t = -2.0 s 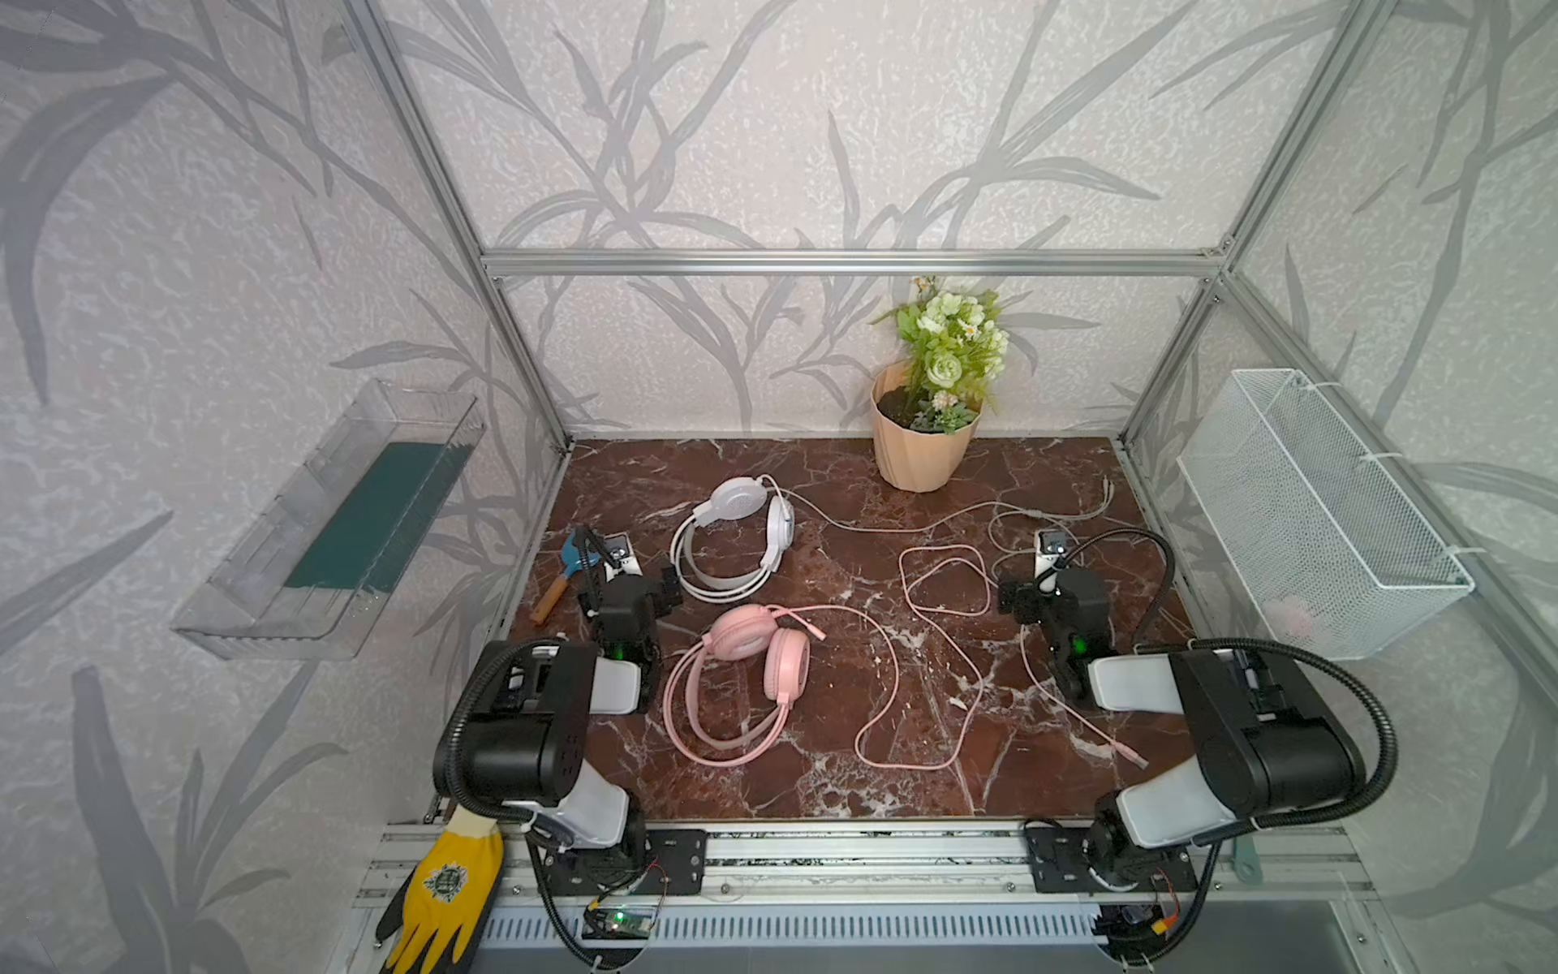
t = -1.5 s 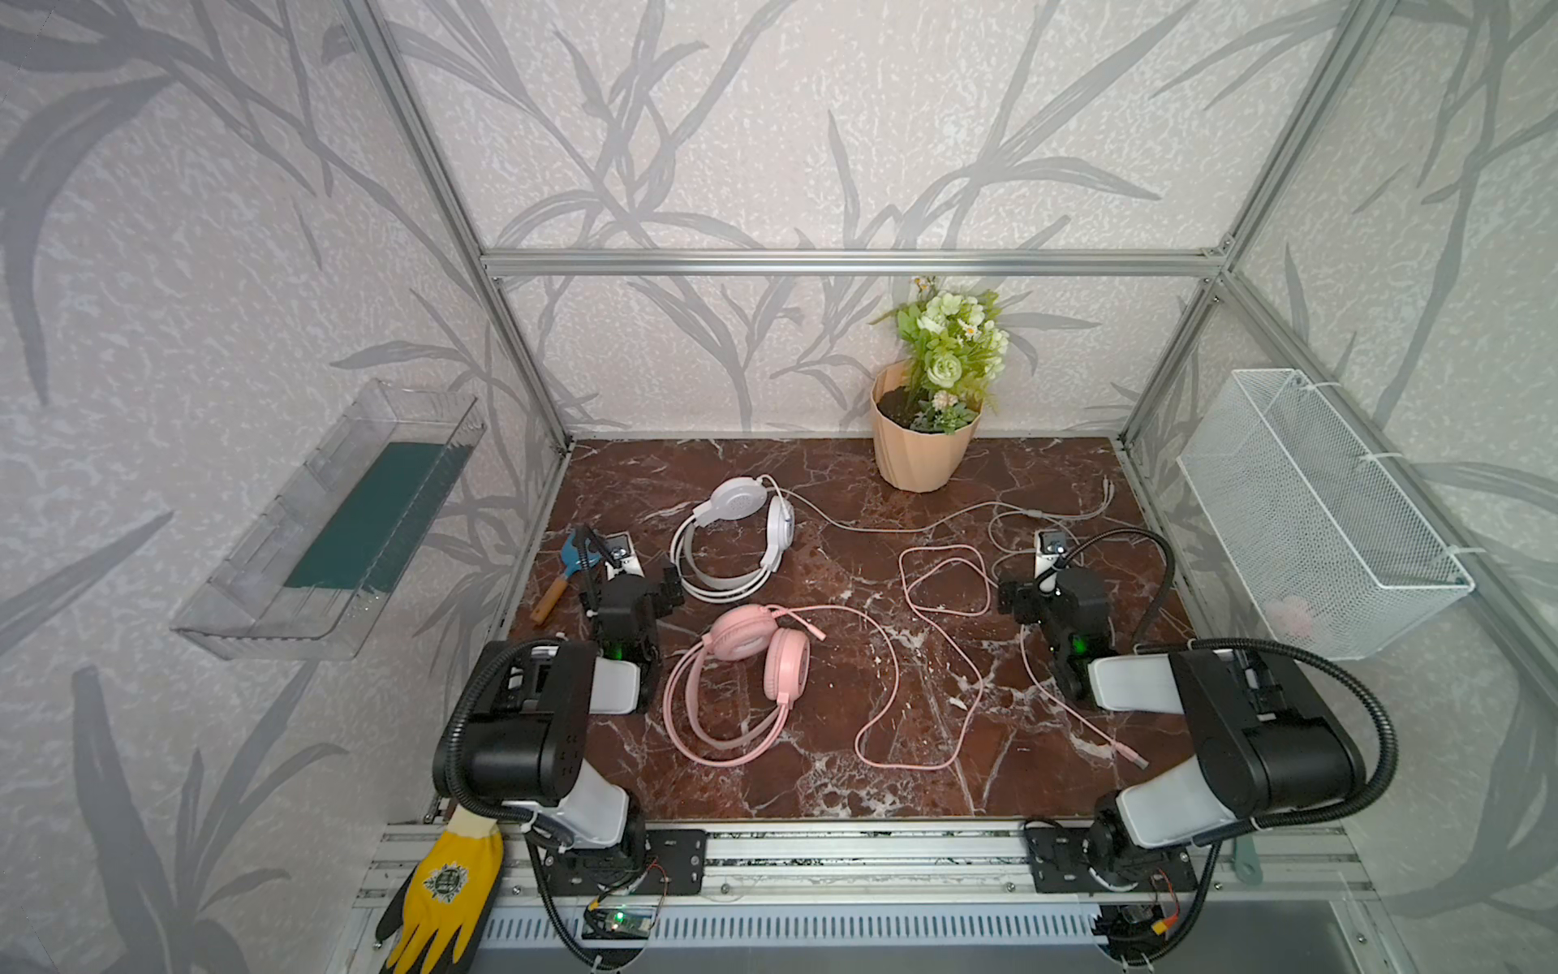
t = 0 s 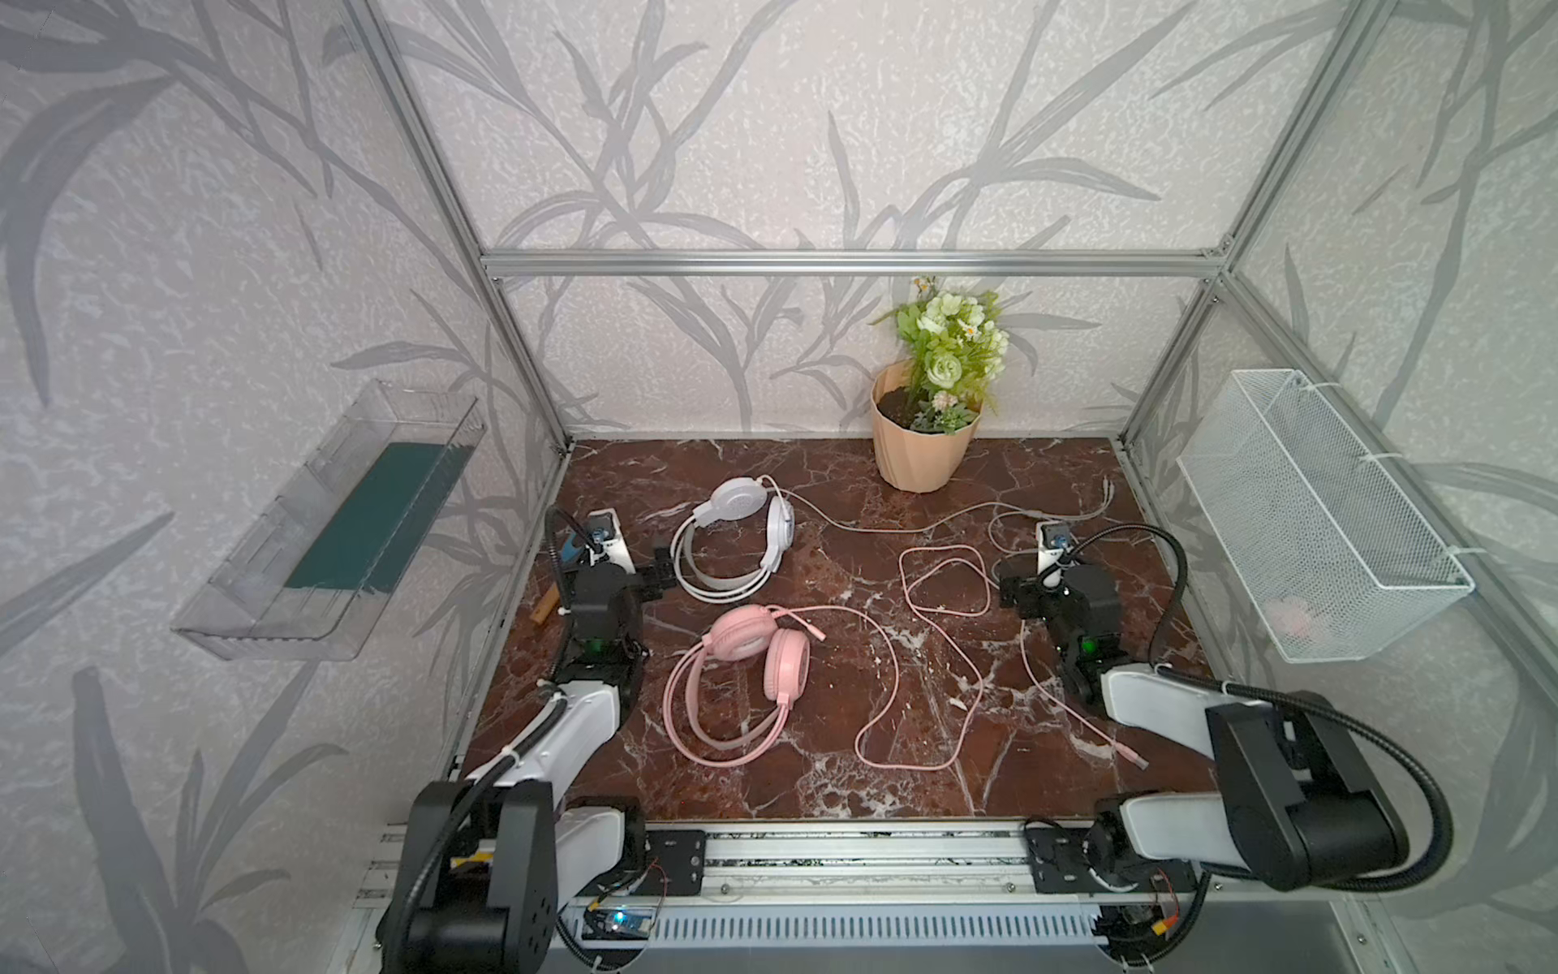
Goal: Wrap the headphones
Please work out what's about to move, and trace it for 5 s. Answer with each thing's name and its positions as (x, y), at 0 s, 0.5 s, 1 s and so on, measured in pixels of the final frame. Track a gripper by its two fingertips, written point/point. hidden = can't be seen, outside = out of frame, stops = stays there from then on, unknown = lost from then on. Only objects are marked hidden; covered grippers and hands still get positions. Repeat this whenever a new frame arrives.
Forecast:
pink headphones with cable: (745, 677) (745, 677) (745, 677) (745, 677) (745, 677) (751, 675) (764, 665) (765, 656) stops
robot's left gripper: (592, 545)/(655, 535) (611, 537)/(677, 526) (652, 641)/(716, 619) (662, 737)/(725, 707) (670, 748)/(727, 719) (682, 743)/(720, 724) (690, 716)/(717, 707) (683, 687)/(723, 680) (683, 712)/(731, 692) (694, 720)/(738, 701) (700, 715)/(723, 708)
robot's right gripper: (1005, 559)/(1065, 553) (997, 546)/(1057, 532) (975, 565)/(1031, 541) (976, 566)/(1034, 544) (969, 571)/(1026, 549) (970, 569)/(1027, 548) (968, 572)/(1025, 550) (964, 570)/(1020, 547) (952, 564)/(1006, 539) stops

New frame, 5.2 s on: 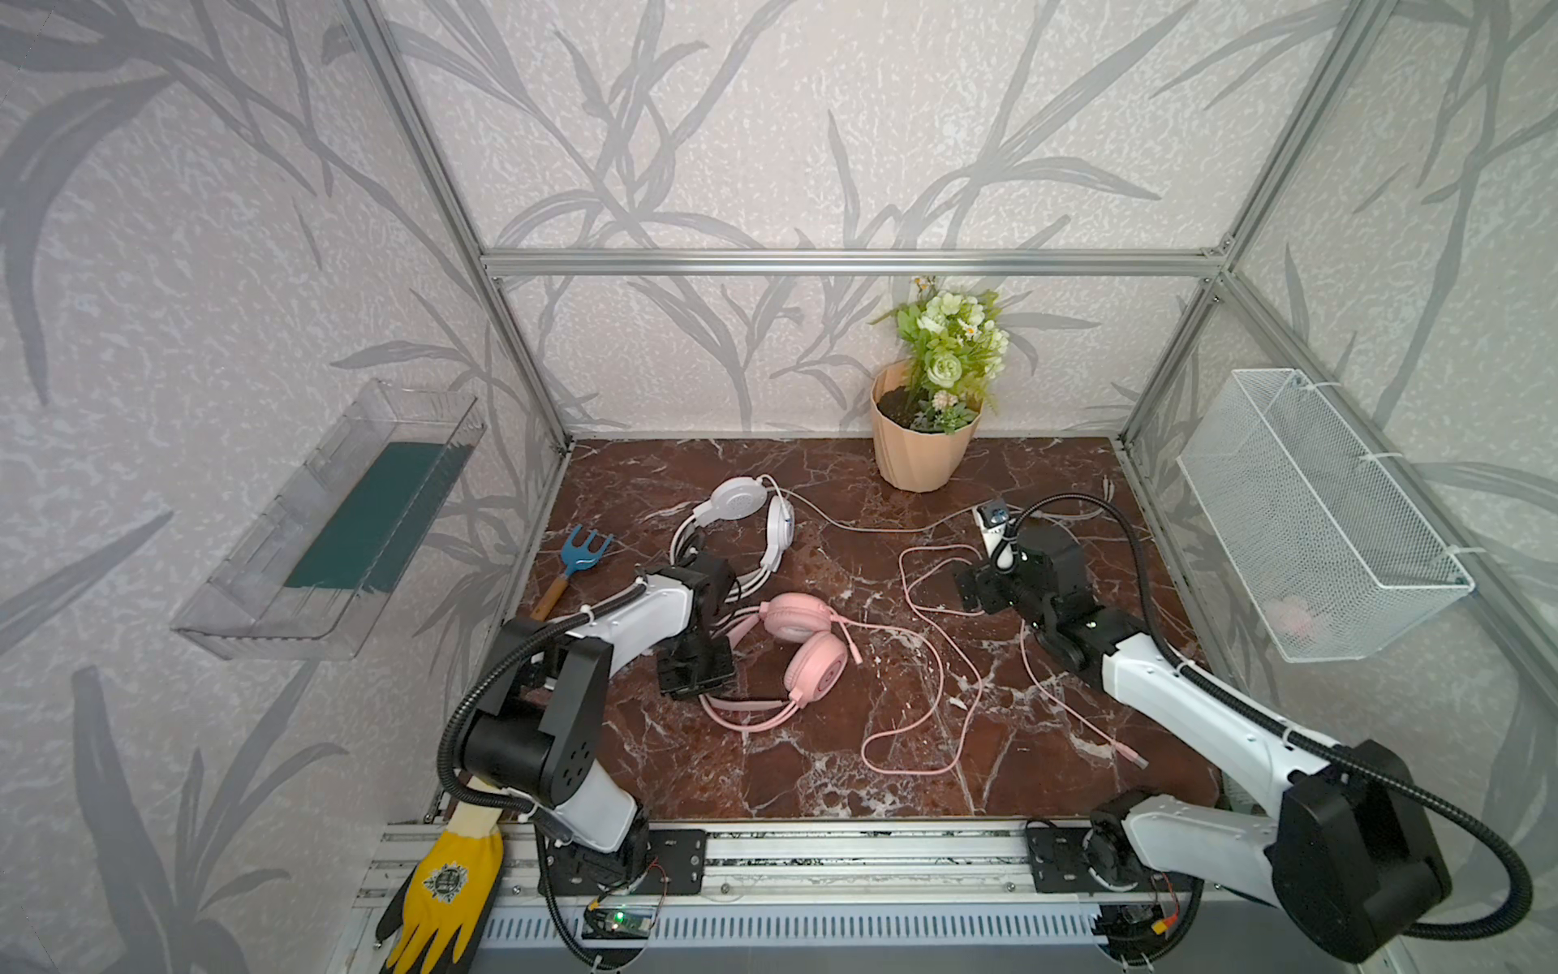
pink headphones with cable: (781, 657) (789, 637) (789, 609) (778, 580) (772, 555) (775, 533) (777, 516) (777, 510) (772, 493) (769, 480) (769, 476)
robot's left gripper: (706, 702)/(716, 699) (707, 667)/(707, 667) (707, 623)/(707, 623) (701, 592)/(702, 592) (698, 585)/(698, 585) (705, 566)/(705, 566) (710, 554)/(710, 554) (711, 549)/(712, 548) (712, 539)/(712, 539) stops
robot's right gripper: (954, 562)/(1010, 539) (957, 566)/(1013, 543) (934, 589)/(981, 557) (904, 601)/(941, 570) (885, 615)/(923, 587) (869, 624)/(906, 603) (862, 625)/(887, 612) (855, 623)/(884, 611) (851, 631)/(861, 626) (845, 646)/(859, 635) (848, 617)/(886, 604)

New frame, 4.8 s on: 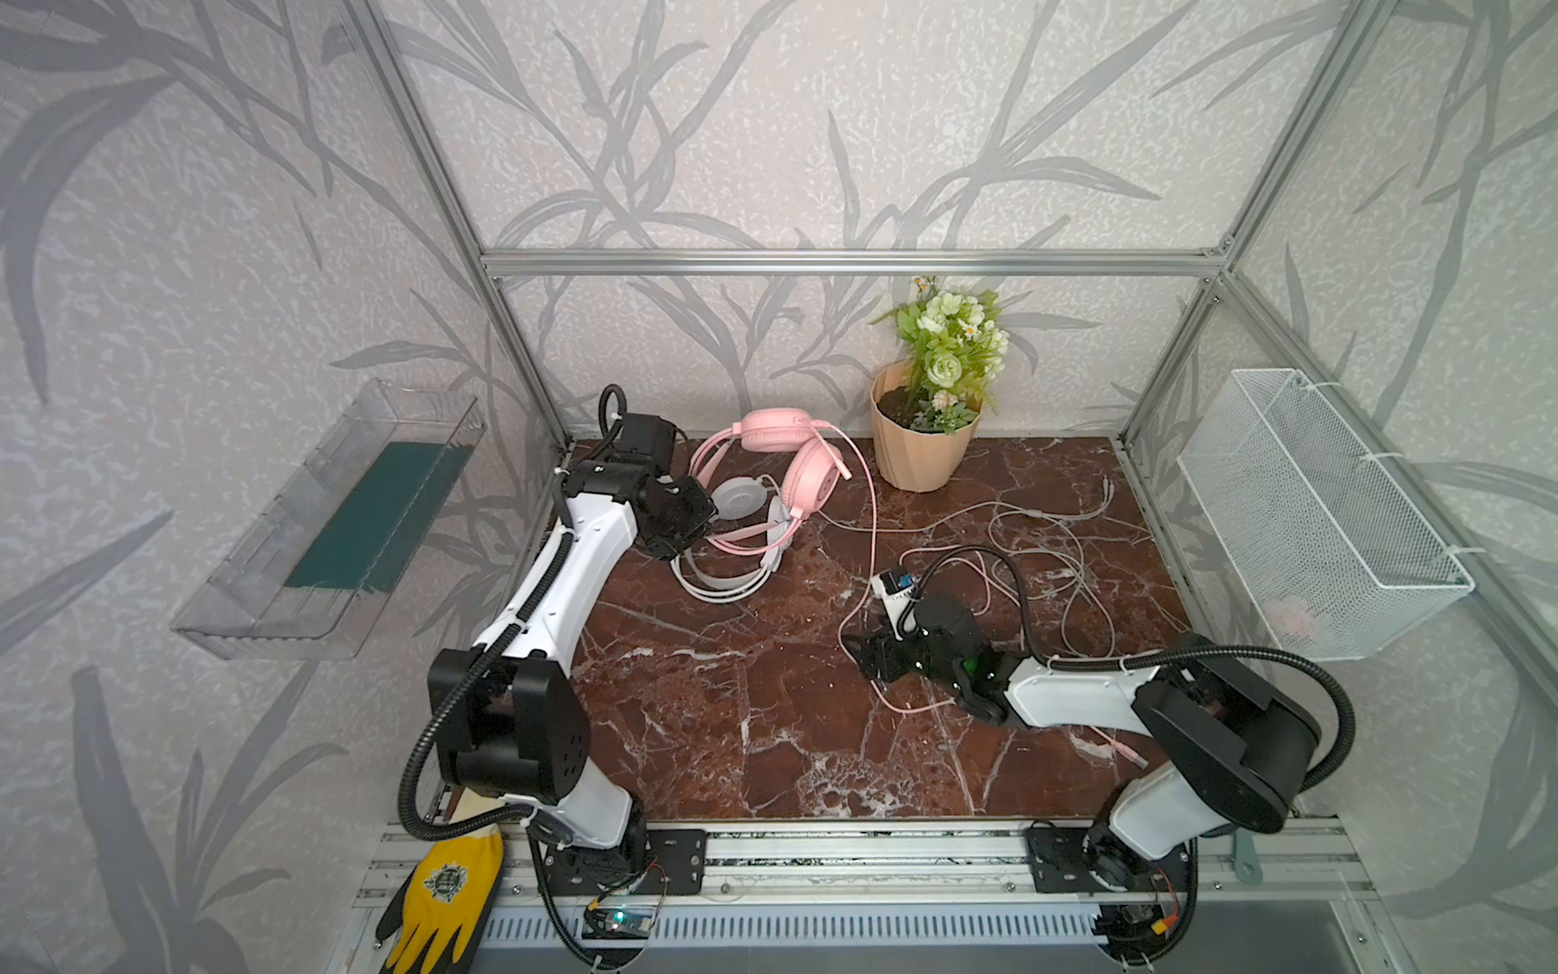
pink headphones with cable: (769, 477) (769, 475) (764, 470) (760, 463) (760, 467) (779, 486) (797, 507) (805, 532) (806, 539) stops
robot's right gripper: (845, 636)/(878, 618) (847, 608)/(880, 601) (846, 595)/(851, 594) (835, 613)/(836, 613) (830, 651)/(831, 650) (819, 672)/(819, 671) (836, 643)/(836, 642) (863, 615)/(863, 614) (876, 597)/(875, 596) (879, 558)/(879, 557) (911, 569)/(911, 568)

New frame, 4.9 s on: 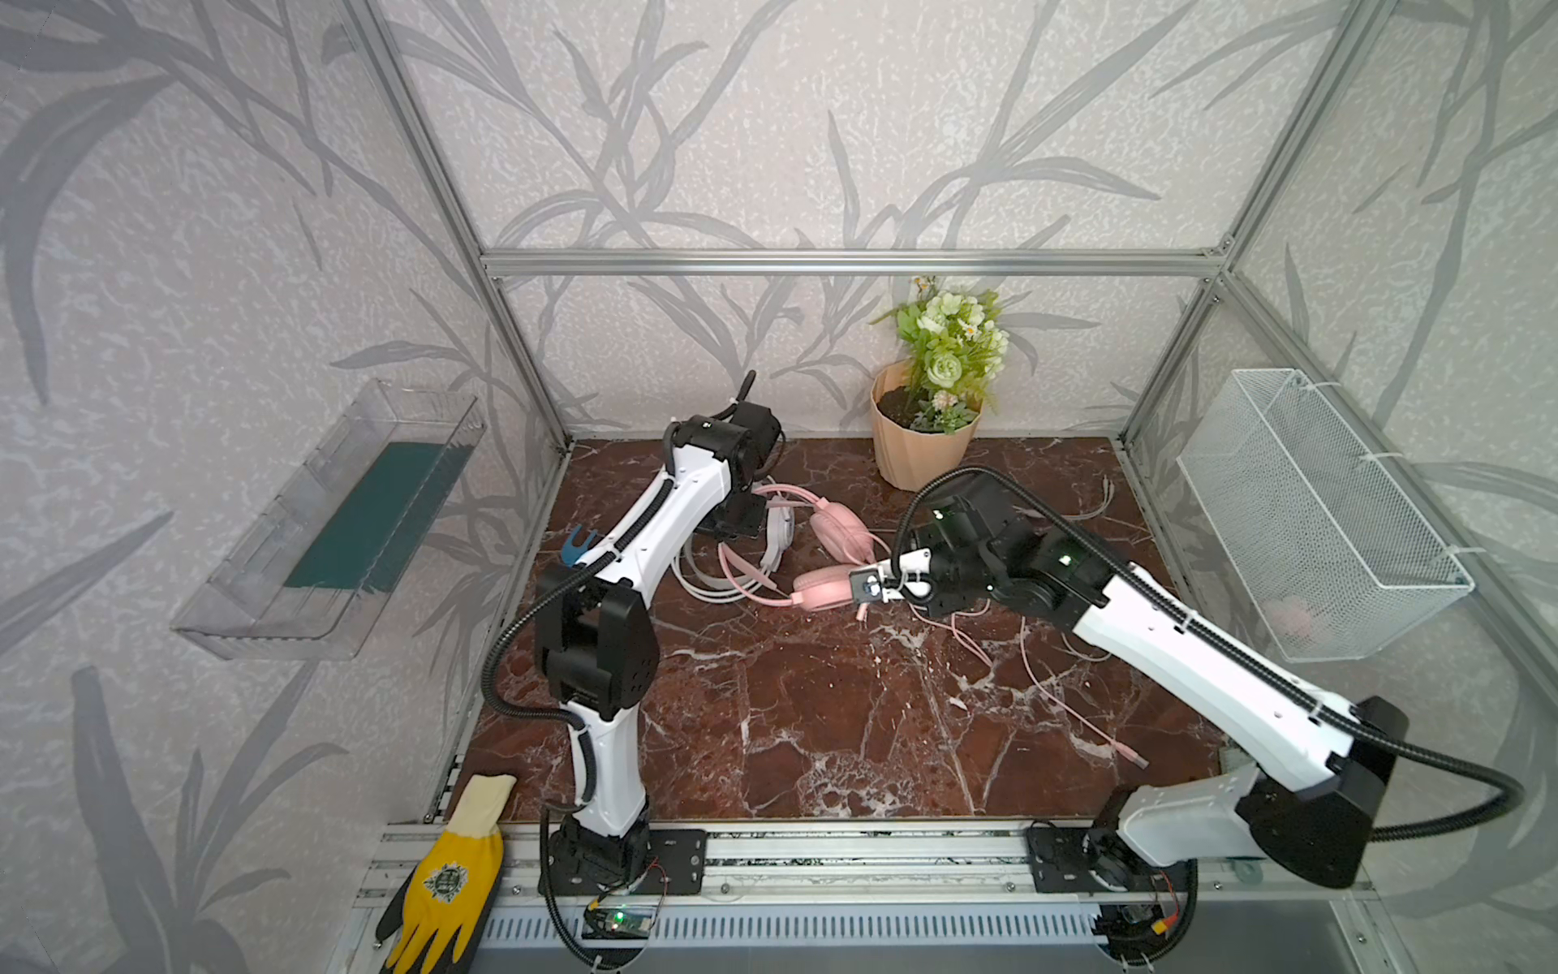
pink headphones with cable: (808, 548) (784, 524) (761, 500) (746, 481) (731, 462) (721, 447) (715, 433) (710, 424) (716, 430) (738, 438) (770, 448)
robot's left gripper: (726, 537)/(726, 537) (684, 520)/(684, 520) (674, 513)/(674, 513) (662, 507)/(662, 507) (638, 482)/(638, 482) (625, 465)/(625, 465) (612, 446)/(613, 446) (607, 443)/(607, 443) (608, 446)/(608, 446) (645, 477)/(645, 477) (687, 473)/(687, 473)
robot's right gripper: (898, 563)/(898, 562) (906, 618)/(908, 613) (894, 626)/(910, 595) (892, 639)/(912, 604) (875, 671)/(899, 642) (862, 665)/(889, 640) (835, 647)/(858, 625) (829, 643)/(839, 632) (842, 654)/(843, 653) (823, 682)/(824, 681) (791, 693)/(791, 692)

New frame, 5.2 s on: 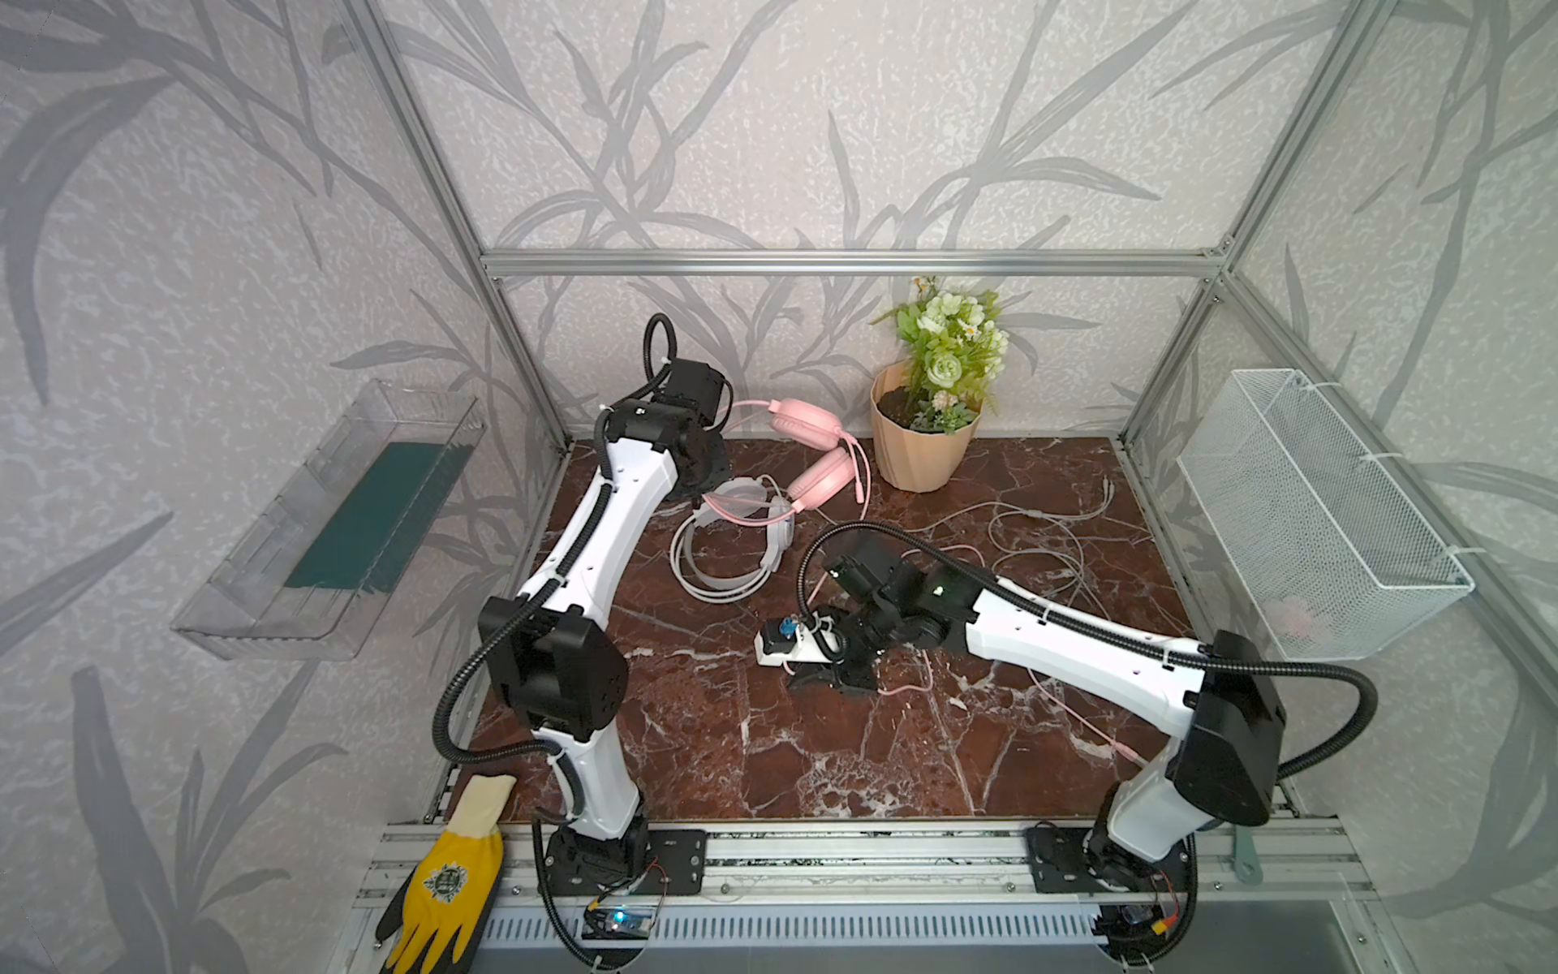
pink headphones with cable: (786, 458) (794, 485) (798, 494) (805, 523) (812, 548) (817, 562) (820, 573) (818, 578) (818, 578) (816, 571) (824, 563)
robot's left gripper: (699, 481)/(699, 481) (712, 493)/(712, 493) (717, 498)/(717, 498) (724, 508)/(724, 508) (734, 530)/(735, 530) (742, 533)/(742, 533) (751, 534)/(751, 534) stops
robot's right gripper: (789, 685)/(789, 684) (816, 632)/(816, 631) (826, 634)/(826, 633) (837, 601)/(837, 600) (835, 549)/(835, 548) (838, 512)/(838, 511) (839, 515)/(837, 500) (839, 533)/(841, 502) (853, 542)/(858, 489) (869, 558)/(876, 504) (877, 586)/(899, 541)

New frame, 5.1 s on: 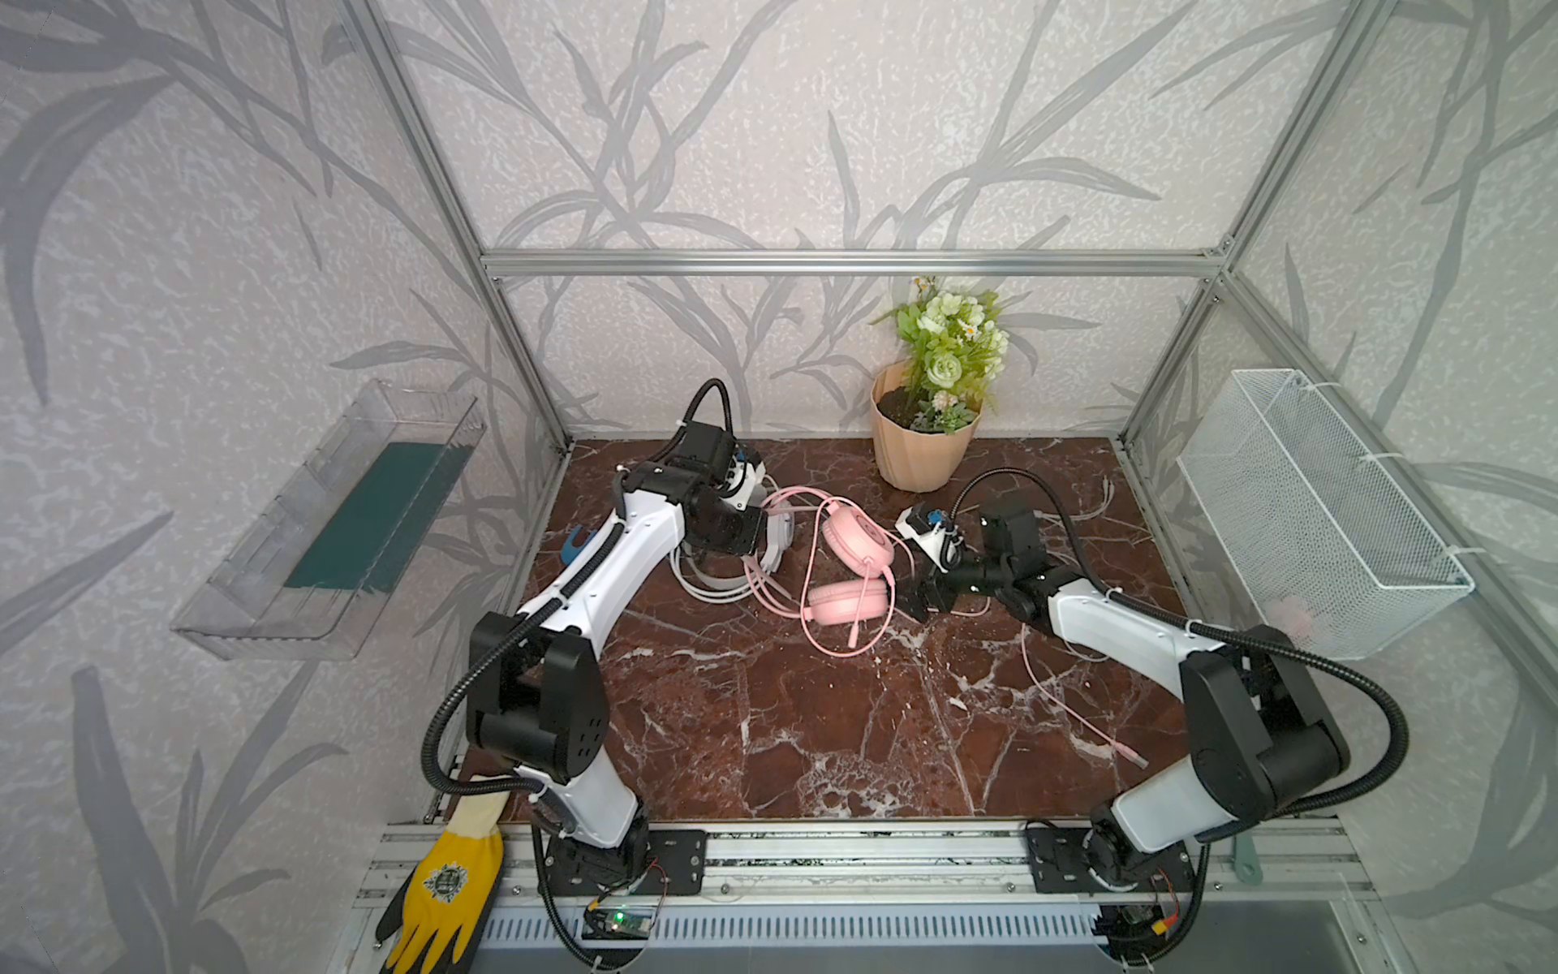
pink headphones with cable: (825, 562) (825, 548) (825, 536) (821, 510) (815, 482) (805, 464) (794, 468) (796, 488) (799, 503) (803, 518) (801, 544)
robot's left gripper: (756, 540)/(756, 540) (757, 535)/(757, 535) (760, 531)/(760, 531) (760, 524)/(760, 524) (756, 504)/(756, 504) (741, 493)/(741, 493) (720, 499)/(720, 499) (712, 501)/(712, 501) (708, 504)/(708, 504) (724, 517)/(724, 517) (727, 525)/(727, 525)
robot's right gripper: (879, 589)/(903, 545) (887, 583)/(916, 555) (879, 578)/(901, 562) (877, 582)/(890, 574) (860, 585)/(861, 584) (833, 613)/(833, 613) (832, 637)/(832, 636) (842, 639)/(842, 638) (856, 664)/(855, 663) (859, 629)/(858, 628) (869, 582)/(868, 581)

